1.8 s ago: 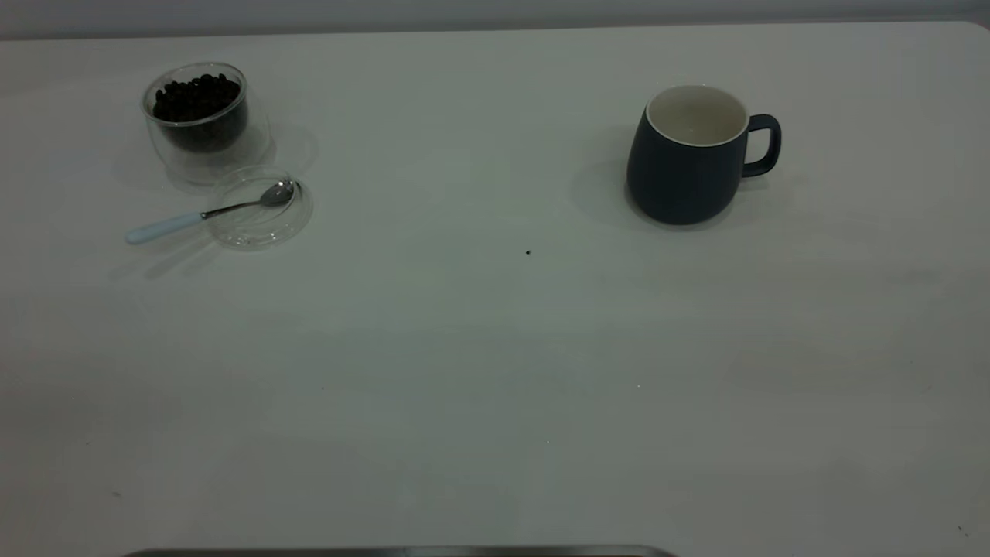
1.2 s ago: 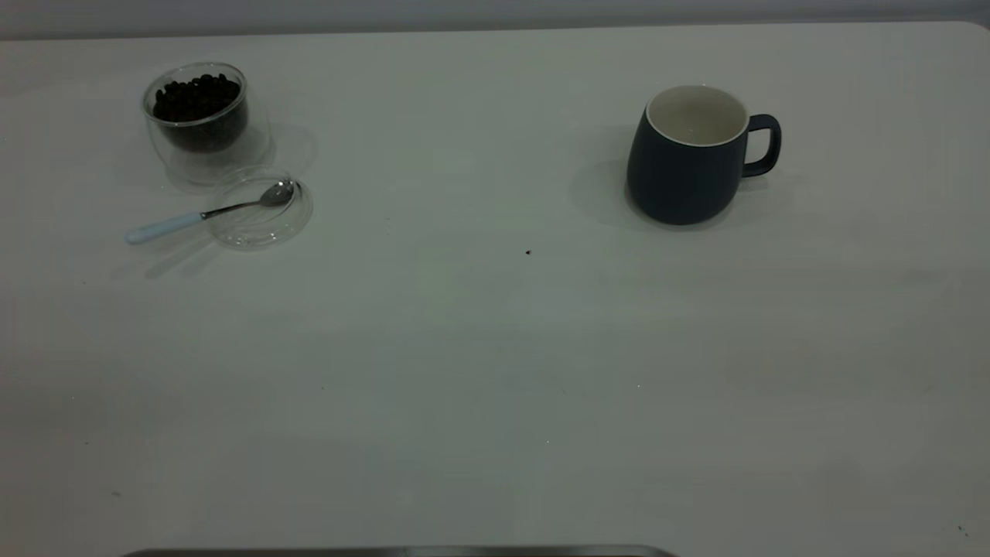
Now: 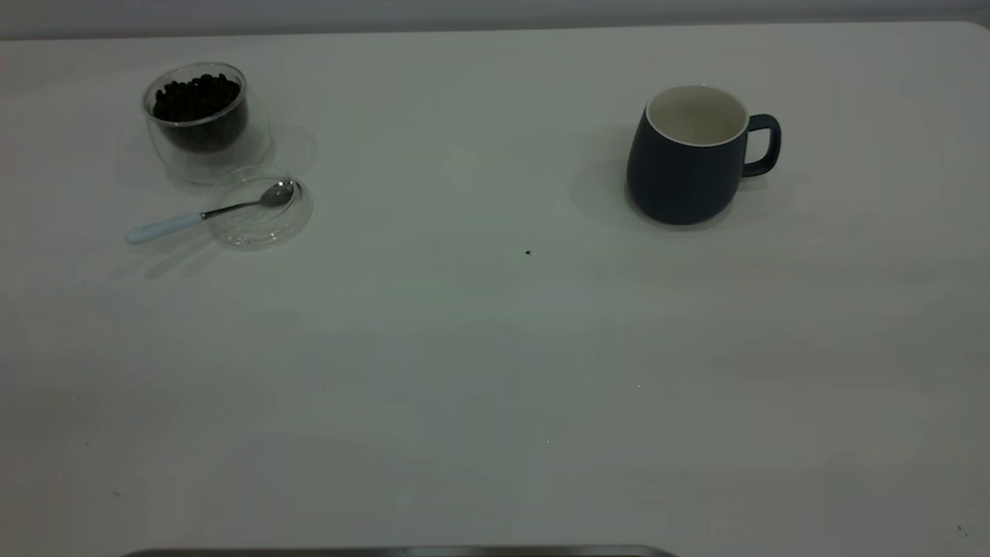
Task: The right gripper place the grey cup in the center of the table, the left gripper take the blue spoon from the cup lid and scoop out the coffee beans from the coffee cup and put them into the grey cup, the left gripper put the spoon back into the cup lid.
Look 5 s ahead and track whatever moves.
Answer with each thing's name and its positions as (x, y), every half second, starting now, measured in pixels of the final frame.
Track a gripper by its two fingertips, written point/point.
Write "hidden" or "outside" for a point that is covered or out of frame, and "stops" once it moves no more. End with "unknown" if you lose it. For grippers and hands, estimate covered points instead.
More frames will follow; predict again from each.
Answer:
dark grey mug: (696, 155) (696, 155) (696, 155) (696, 155) (696, 155) (692, 153) (589, 162) (526, 176) (483, 186) stops
right gripper: outside outside outside (965, 155)/(979, 138) (847, 164)/(860, 145) (758, 161)/(763, 142) (648, 166)/(653, 151) (612, 79)/(618, 67) (588, 20)/(594, 9) outside outside

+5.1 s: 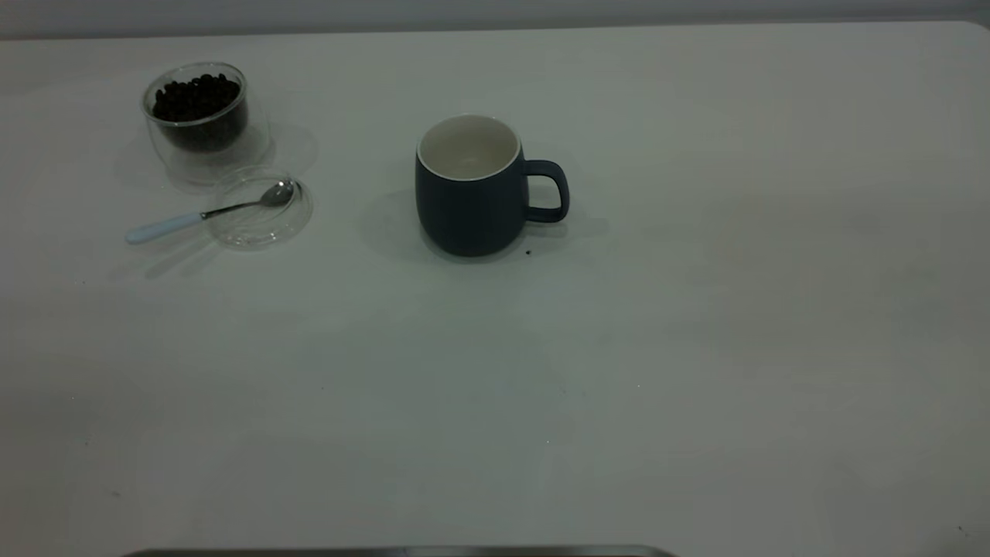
left gripper: outside outside outside outside outside outside outside outside (94, 145)/(59, 201) (132, 180)/(103, 233) (176, 204)/(156, 255)

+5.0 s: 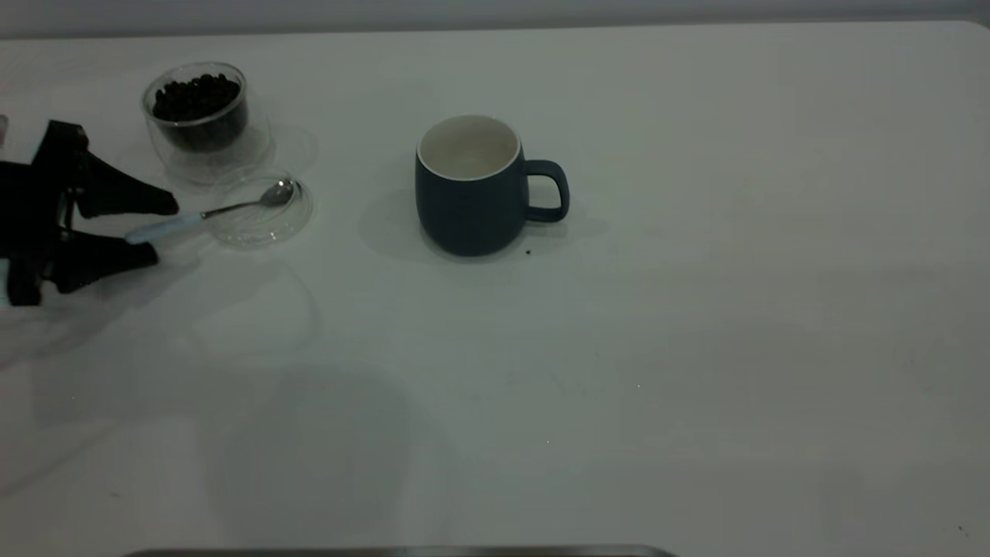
blue-handled spoon: (212, 213) (212, 213) (213, 210) (213, 204) (211, 179) (180, 106) (105, 66) (43, 78) (72, 86) (86, 101) (109, 104)
clear glass lid: (258, 210) (258, 210) (261, 209) (263, 209) (280, 201) stops
left gripper: (176, 204)/(156, 255) (194, 222)/(178, 264) (192, 193)/(179, 235) (189, 199)/(183, 224) (178, 176)/(175, 197) (141, 99)/(137, 120) (61, 54)/(58, 71) (2, 64)/(0, 79) (36, 75)/(29, 96) (52, 95)/(44, 115) (78, 98)/(71, 118)

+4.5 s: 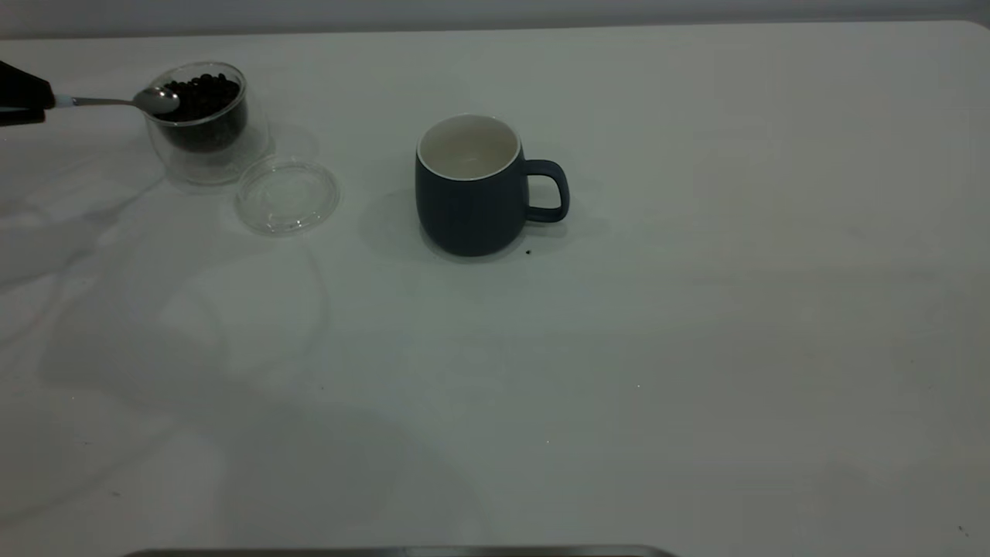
blue-handled spoon: (87, 102) (110, 104) (134, 106) (138, 103) (137, 98) (135, 93) (133, 87) (123, 68) (107, 33) (157, 23) (277, 47)
left gripper: (53, 96)/(45, 116) (80, 98)/(72, 118) (106, 100)/(99, 120) (112, 96)/(106, 116) (111, 90)/(106, 111) (110, 84)/(107, 105) (107, 78)/(104, 100) (90, 61)/(89, 84) (63, 29)/(66, 54) (111, 19)/(114, 45) (233, 38)/(233, 63)

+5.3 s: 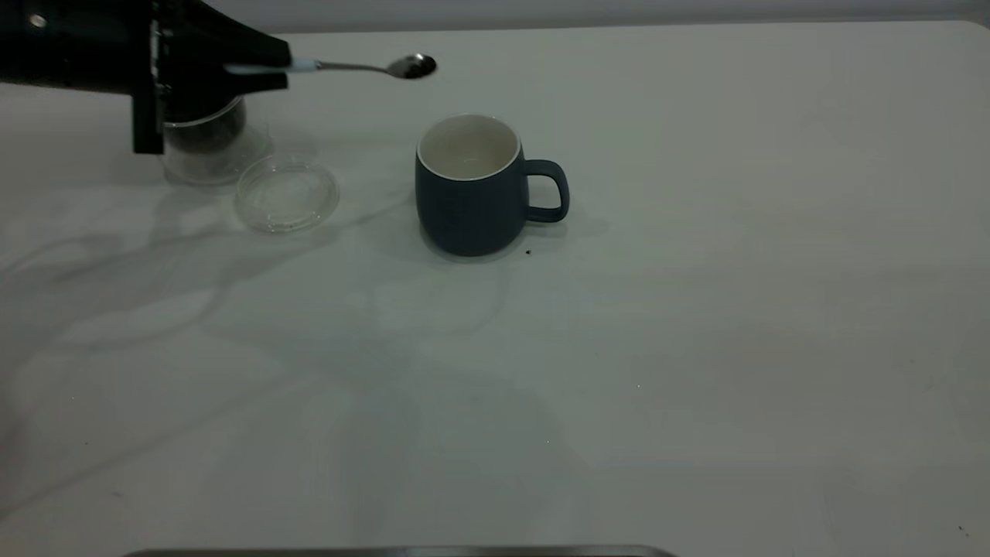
blue-handled spoon: (333, 67) (388, 127) (388, 135) (391, 115) (243, 27) (120, 76) (125, 144) (182, 189) (209, 209) stops
left gripper: (289, 54)/(288, 80) (350, 118)/(345, 141) (351, 127)/(345, 145) (352, 110)/(347, 125) (192, 21)/(190, 45) (66, 70)/(68, 97) (80, 140)/(81, 165) (146, 189)/(145, 211) (174, 211)/(171, 231) (179, 216)/(175, 236) (182, 216)/(177, 237)

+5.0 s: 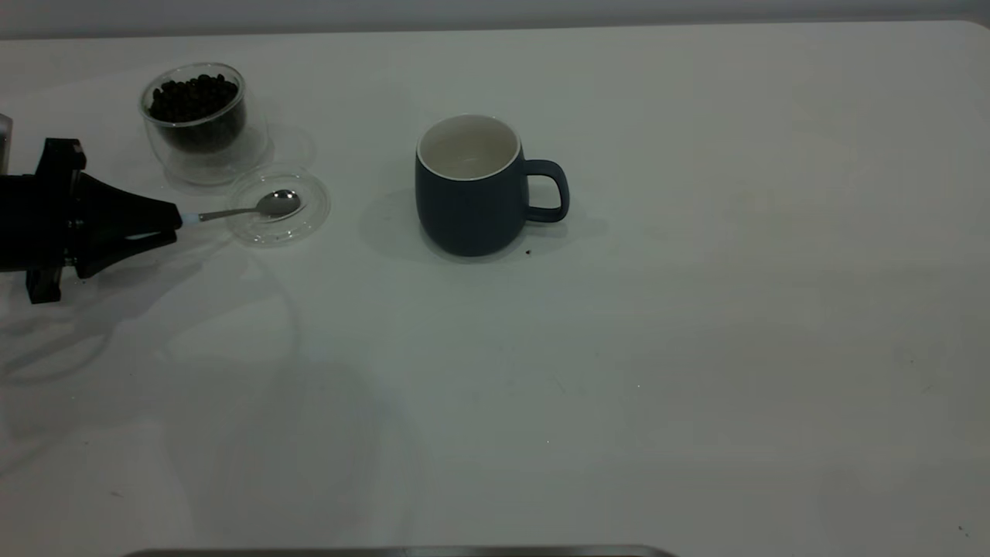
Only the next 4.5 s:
blue-handled spoon: (213, 215) (221, 215) (231, 214) stops
left gripper: (181, 217)/(176, 237) (191, 213)/(184, 238) (198, 209)/(186, 244) (174, 191)/(149, 224) outside outside outside outside outside outside

